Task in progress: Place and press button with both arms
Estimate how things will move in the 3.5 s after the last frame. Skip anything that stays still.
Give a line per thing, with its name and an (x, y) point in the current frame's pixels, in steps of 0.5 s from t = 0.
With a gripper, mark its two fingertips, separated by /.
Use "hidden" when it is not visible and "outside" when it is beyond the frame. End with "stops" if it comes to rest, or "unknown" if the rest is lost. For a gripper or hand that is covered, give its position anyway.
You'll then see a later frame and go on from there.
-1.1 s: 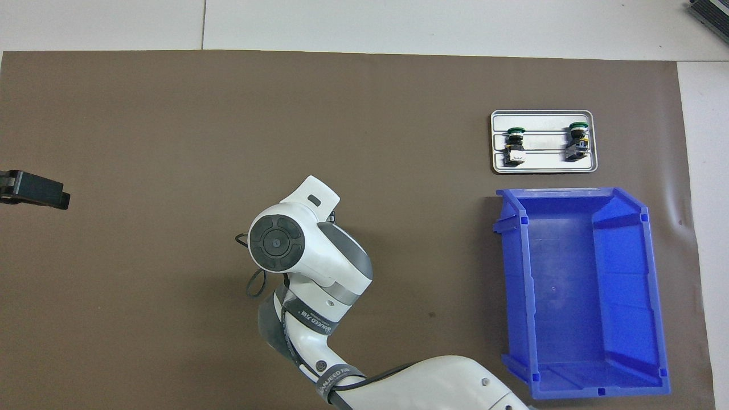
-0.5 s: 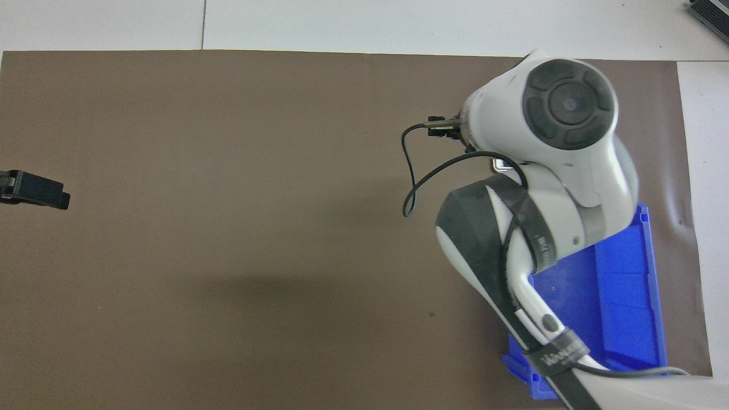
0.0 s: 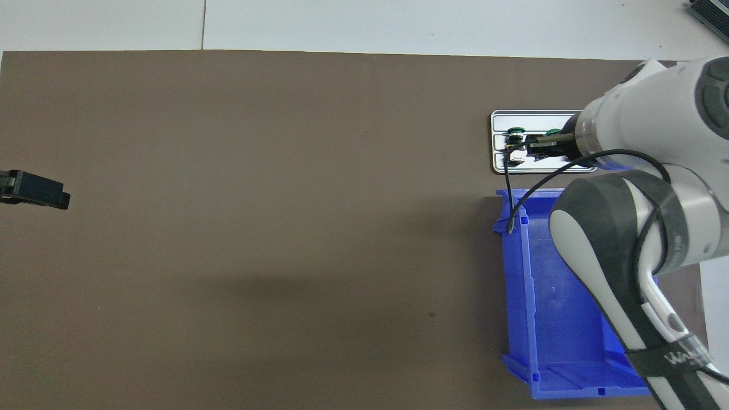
green push button: (549, 138) (555, 170) (561, 203) (567, 235) (563, 237) (559, 238) stops
robot's right gripper: (585, 176)/(563, 178) (581, 218)/(561, 219) (579, 234)/(560, 235) (573, 240)/(555, 241) (576, 239)/(550, 240) (616, 212)/(570, 212) (695, 196)/(636, 191) (727, 187)/(662, 181)

